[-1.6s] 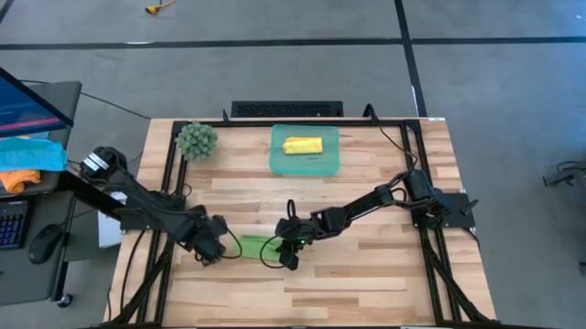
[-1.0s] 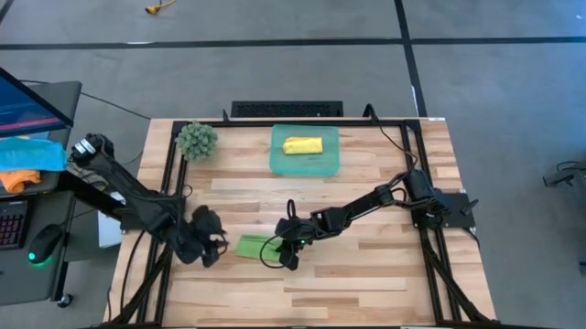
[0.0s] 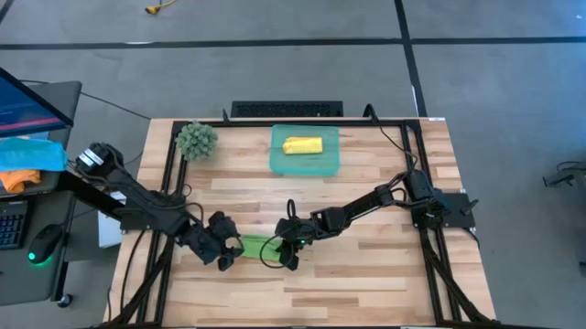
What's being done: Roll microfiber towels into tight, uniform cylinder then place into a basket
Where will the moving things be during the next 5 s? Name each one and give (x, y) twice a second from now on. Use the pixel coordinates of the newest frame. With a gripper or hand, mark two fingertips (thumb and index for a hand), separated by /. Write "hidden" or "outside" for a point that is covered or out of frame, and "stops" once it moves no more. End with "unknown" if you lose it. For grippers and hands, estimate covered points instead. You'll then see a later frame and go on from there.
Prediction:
green rolled towel: (260, 248) (260, 248) (261, 249) (265, 251) (275, 237) (285, 212) (291, 179) (296, 161) stops
robot's left gripper: (241, 237)/(244, 251) (244, 238)/(248, 251) (248, 245)/(249, 250) (251, 250)/(251, 251) (264, 242)/(265, 244) (273, 213)/(273, 214) (282, 176)/(282, 178) (285, 152)/(285, 153) (290, 148)/(290, 149) (286, 158)/(287, 159) (286, 157)/(287, 160)
robot's right gripper: (280, 254)/(280, 252) (280, 254)/(281, 253) (281, 254)/(281, 253) (283, 254)/(283, 252) (294, 240)/(294, 239) (301, 217)/(302, 216) (308, 181)/(309, 180) (311, 159)/(311, 158) (315, 152)/(315, 151) (315, 157)/(316, 156) (316, 161)/(317, 160)

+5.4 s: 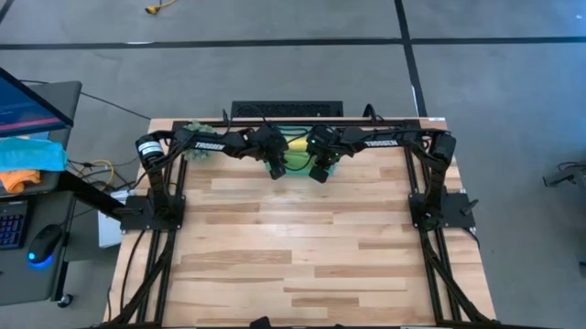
robot's left gripper: (284, 155)/(287, 162) (287, 150)/(289, 160) (283, 143)/(286, 153) (270, 159)/(272, 170) (250, 182)/(251, 194) (235, 196)/(235, 202) (225, 197)/(225, 197) stops
robot's right gripper: (318, 163)/(318, 161) (316, 166)/(319, 159) (318, 164)/(323, 155) (323, 178)/(326, 167) (336, 204)/(336, 192) (350, 201)/(349, 188) (365, 199)/(364, 187) stops

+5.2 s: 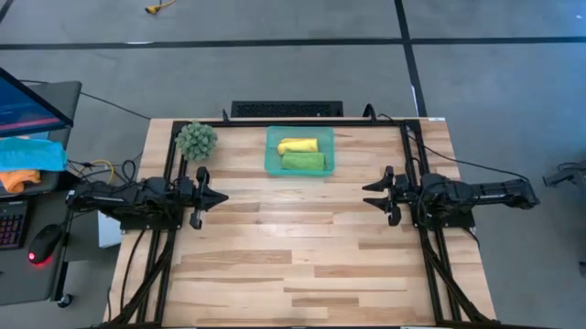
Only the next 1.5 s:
human hand: outside outside (0, 312)/(4, 294) (20, 250)/(37, 235)

